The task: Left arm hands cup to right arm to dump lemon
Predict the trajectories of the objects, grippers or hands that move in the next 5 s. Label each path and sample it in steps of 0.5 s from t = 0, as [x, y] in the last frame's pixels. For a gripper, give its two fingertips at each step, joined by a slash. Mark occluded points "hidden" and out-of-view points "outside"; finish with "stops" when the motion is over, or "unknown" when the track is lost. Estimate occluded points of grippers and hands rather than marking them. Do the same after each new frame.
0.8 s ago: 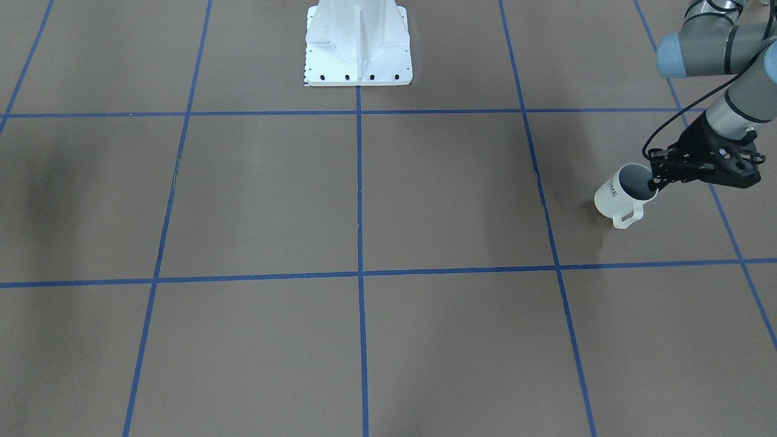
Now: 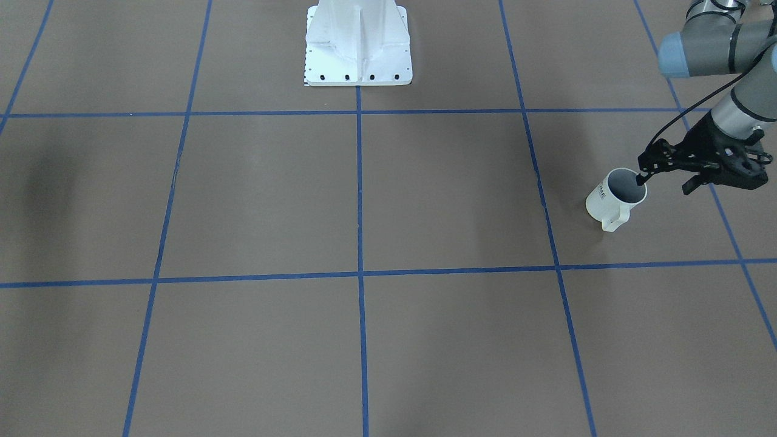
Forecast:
robot's left gripper: [680, 192]/[640, 183] outside/[747, 171] outside outside outside outside stops

